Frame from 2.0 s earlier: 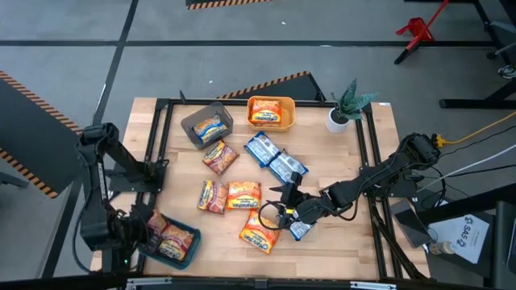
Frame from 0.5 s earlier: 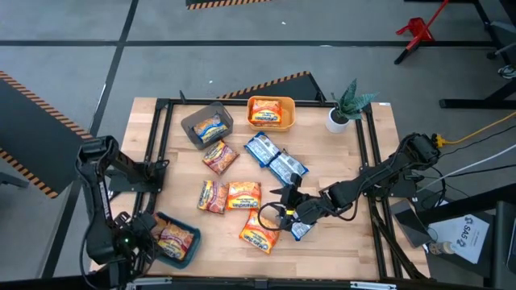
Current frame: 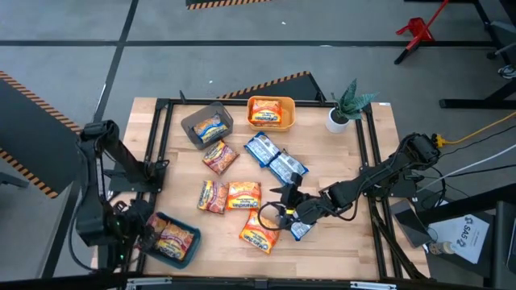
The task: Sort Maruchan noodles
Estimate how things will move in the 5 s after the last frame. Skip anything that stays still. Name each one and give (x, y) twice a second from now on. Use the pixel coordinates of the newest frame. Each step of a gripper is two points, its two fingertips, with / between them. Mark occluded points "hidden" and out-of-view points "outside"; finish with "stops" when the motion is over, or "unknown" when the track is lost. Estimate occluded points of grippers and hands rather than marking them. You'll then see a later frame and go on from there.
robot's left gripper: (145, 218)/(154, 226) (171, 186)/(179, 193) (181, 163)/(190, 171) (195, 161)/(202, 169) (193, 170)/(201, 177) (192, 174)/(200, 179) (197, 174)/(205, 179) (209, 182)/(216, 185) (209, 186)/(216, 187) (211, 189)/(218, 189) (206, 196)/(213, 196)
robot's right gripper: (267, 201)/(270, 191) (262, 186)/(266, 177) (249, 176)/(254, 168) (235, 186)/(238, 177) (226, 191)/(229, 182) (223, 190)/(226, 181) (237, 189)/(239, 180) stops

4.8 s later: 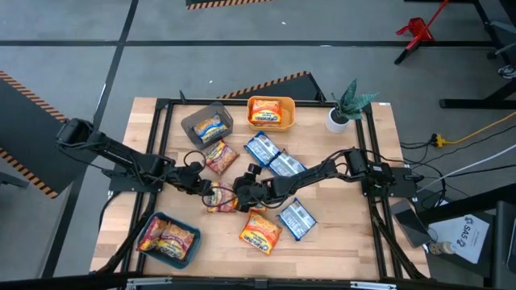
maroon noodle packet: (222, 197) (221, 197) (221, 197) (221, 197) (221, 197) (221, 197) (221, 197) (214, 218) (191, 230) (174, 236) (170, 241)
robot's left gripper: (207, 193)/(214, 194) (207, 194)/(214, 195) (208, 192)/(214, 193) (205, 194)/(212, 195) (208, 191)/(215, 192) (215, 193)/(222, 194) (219, 197)/(223, 197) (213, 215)/(215, 216) (184, 226)/(183, 230) (170, 232)/(166, 237) (169, 236)/(164, 240)
robot's right gripper: (239, 191)/(241, 183) (237, 190)/(239, 182) (228, 195)/(230, 188) (232, 194)/(233, 187) (231, 194)/(233, 187) (230, 194)/(232, 187) (232, 196)/(234, 188) (241, 190)/(242, 182) stops

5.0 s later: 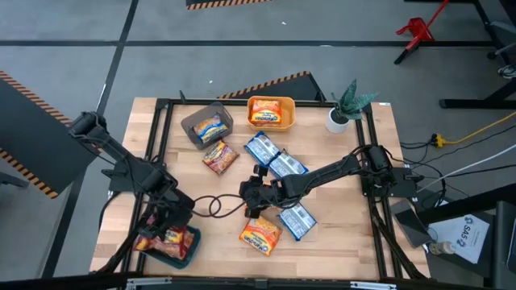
maroon noodle packet: (220, 157) (220, 157) (220, 157) (220, 157) (220, 157) (220, 157) (220, 157) (220, 157) (220, 157) (221, 162) (223, 170)
robot's left gripper: (168, 236)/(163, 240) (170, 240)/(165, 244) (174, 240)/(168, 244) (175, 239)/(169, 244) (174, 241)/(167, 248) (175, 228)/(167, 237) (193, 220)/(186, 230) (214, 173)/(213, 183) (211, 155)/(211, 166) (210, 154)/(212, 165) (207, 161)/(212, 168)
robot's right gripper: (241, 192)/(243, 184) (241, 192)/(243, 184) (242, 192)/(244, 184) (244, 192)/(245, 184) (244, 194)/(245, 186) (244, 194)/(245, 185) (244, 188)/(246, 180) (229, 153)/(233, 146) (226, 155)/(230, 150) (232, 166)/(235, 160) (234, 178)/(238, 172)

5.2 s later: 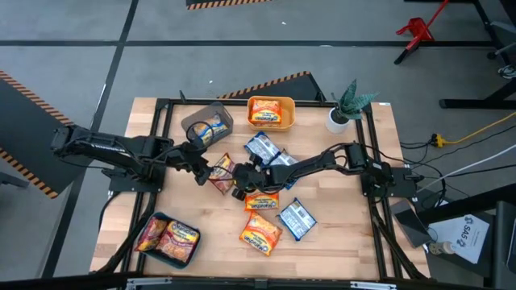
maroon noodle packet: (224, 173) (225, 174) (226, 175) (226, 175) (226, 176) (227, 176) (227, 176) (227, 176) (229, 183) (229, 185) (200, 215)
orange noodle packet: (260, 234) (260, 234) (260, 234) (260, 234) (260, 234) (260, 234) (260, 234) (260, 234) (262, 239) (262, 244) (262, 244)
robot's left gripper: (207, 162)/(212, 169) (211, 167)/(215, 173) (203, 151)/(209, 157) (210, 161)/(215, 164) (207, 164)/(213, 167) (212, 165)/(218, 167) (219, 172)/(224, 174) (221, 179)/(225, 180) (225, 184)/(226, 185) (224, 186)/(225, 187) (195, 213)/(194, 214)
robot's right gripper: (237, 181)/(240, 175) (239, 183)/(242, 176) (240, 184)/(243, 177) (240, 185)/(243, 178) (241, 187)/(244, 180) (242, 187)/(244, 180) (242, 187)/(244, 180) (242, 187)/(244, 180) (243, 190)/(245, 183) (254, 191)/(256, 183) (261, 198)/(263, 189)

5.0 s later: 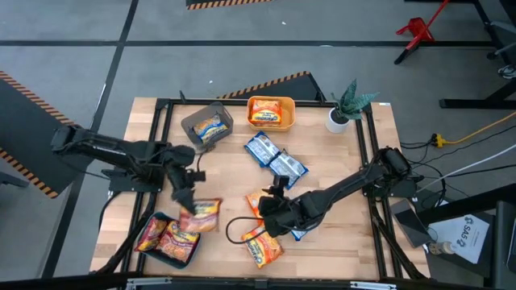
maroon noodle packet: (200, 215) (168, 243) (167, 245) (170, 243) stops
robot's left gripper: (195, 213)/(194, 214) (163, 238)/(160, 242) (164, 242)/(161, 245) (170, 239)/(167, 244) (171, 240)/(167, 245) (171, 240)/(167, 245) (169, 241)/(166, 246) (173, 239)/(170, 244) (170, 241)/(167, 247) (172, 238)/(169, 245) (178, 231)/(178, 235)

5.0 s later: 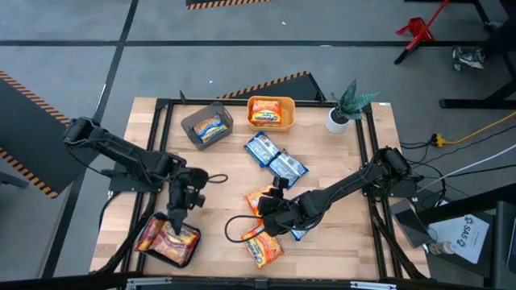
robot's left gripper: (178, 231)/(178, 235) (208, 216)/(207, 223) (232, 162)/(236, 169) (250, 154)/(252, 161) (251, 166)/(253, 173) (249, 169)/(251, 177) (248, 172)/(250, 180) (248, 171)/(249, 179) (248, 168)/(250, 176) (249, 157)/(252, 165) (252, 147)/(257, 153)
robot's right gripper: (261, 202)/(263, 194) (259, 193)/(262, 184) (299, 154)/(305, 147) (271, 150)/(275, 144) (259, 162)/(261, 155) (261, 165)/(263, 155) (262, 169)/(263, 158) (263, 164)/(265, 153) (271, 152)/(274, 146) (276, 151)/(278, 149) (280, 154)/(282, 152)

